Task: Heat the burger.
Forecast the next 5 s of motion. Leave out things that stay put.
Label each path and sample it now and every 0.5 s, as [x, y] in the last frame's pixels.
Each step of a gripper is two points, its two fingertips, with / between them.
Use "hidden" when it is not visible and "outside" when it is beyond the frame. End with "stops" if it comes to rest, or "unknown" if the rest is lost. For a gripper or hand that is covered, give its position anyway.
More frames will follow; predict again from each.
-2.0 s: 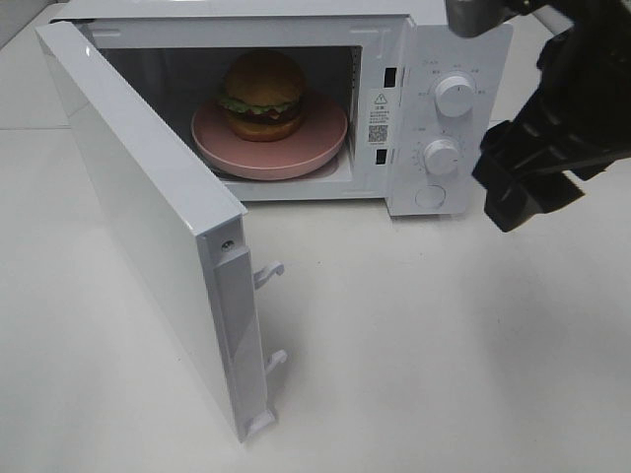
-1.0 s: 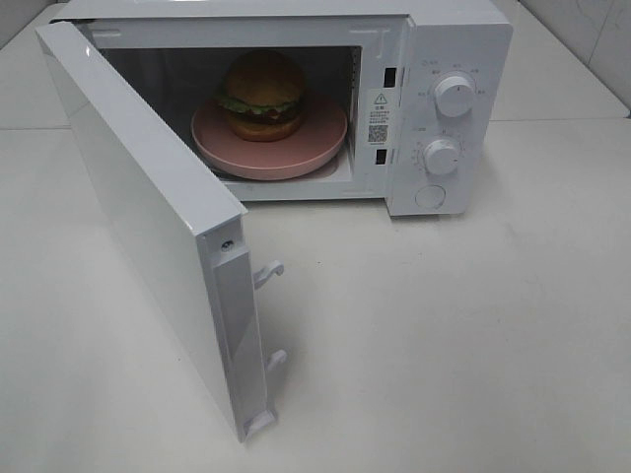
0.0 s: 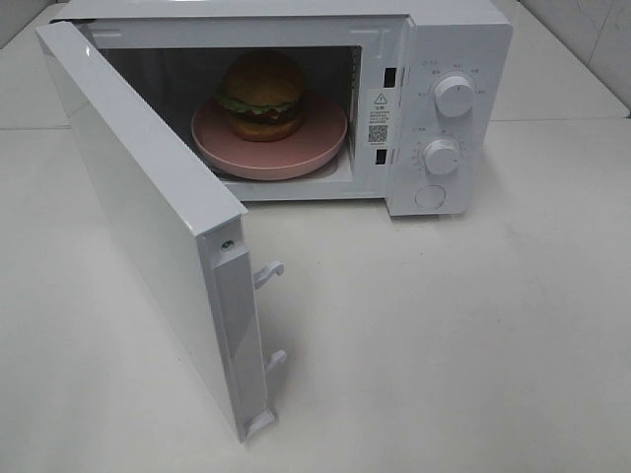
white microwave door: [155, 213] [155, 213] [155, 213] [155, 213] [155, 213] [155, 213] [155, 213] [155, 213] [155, 213] [155, 213] [175, 201]

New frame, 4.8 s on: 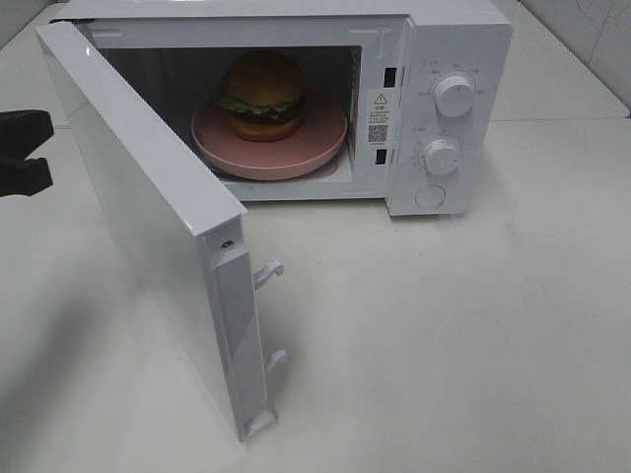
white microwave door: [155, 213] [197, 187] [223, 152] [235, 130] [235, 124] stops
left gripper: [50, 128]/[45, 117] [120, 142]/[115, 130] [174, 136]/[168, 125] [231, 126]/[225, 115] [294, 121]/[288, 110] [351, 111]/[343, 103] [371, 108]/[362, 101] [354, 141]/[343, 134] [328, 184]/[314, 179] [248, 198]/[232, 190] [133, 153]/[118, 145]

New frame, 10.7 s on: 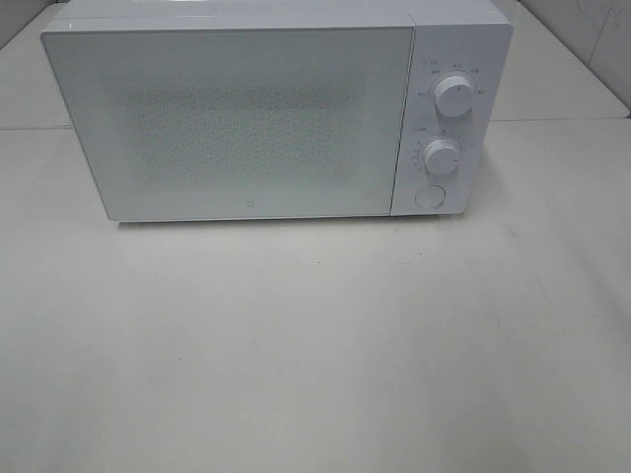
right gripper: outside outside [585, 84]/[622, 77] [586, 117]/[617, 119] [529, 151]/[580, 157] [483, 164]/[538, 170] [447, 161]/[502, 164] [423, 156]/[477, 158] [415, 153]/[468, 154] [409, 154]/[461, 153] [401, 157]/[455, 155]

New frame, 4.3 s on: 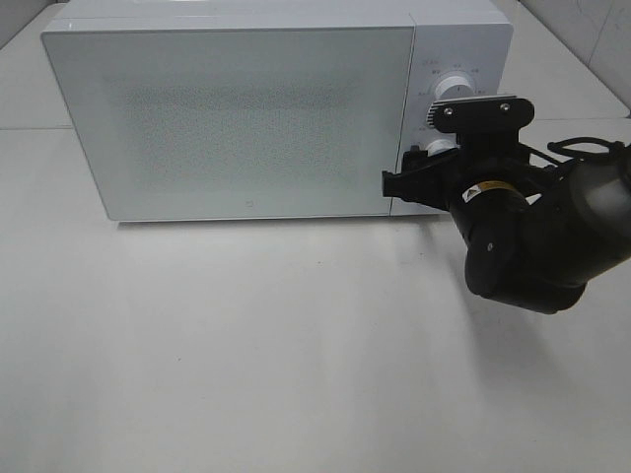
right gripper: [414, 150]/[465, 151] [400, 160]/[454, 157] [403, 153]/[456, 152] [413, 151]/[458, 151] [425, 151]/[457, 155] [430, 147]/[451, 161] [436, 143]/[445, 167] [440, 140]/[441, 172] [439, 139]/[441, 172] [438, 141]/[443, 173] [434, 153]/[454, 177]

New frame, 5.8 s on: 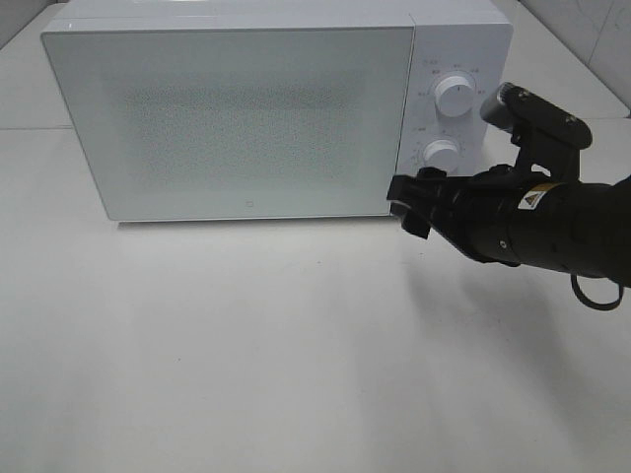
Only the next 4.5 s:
right gripper: [428, 172]/[471, 182] [476, 207]/[523, 199] [532, 234]/[583, 208] outside outside outside outside outside outside outside

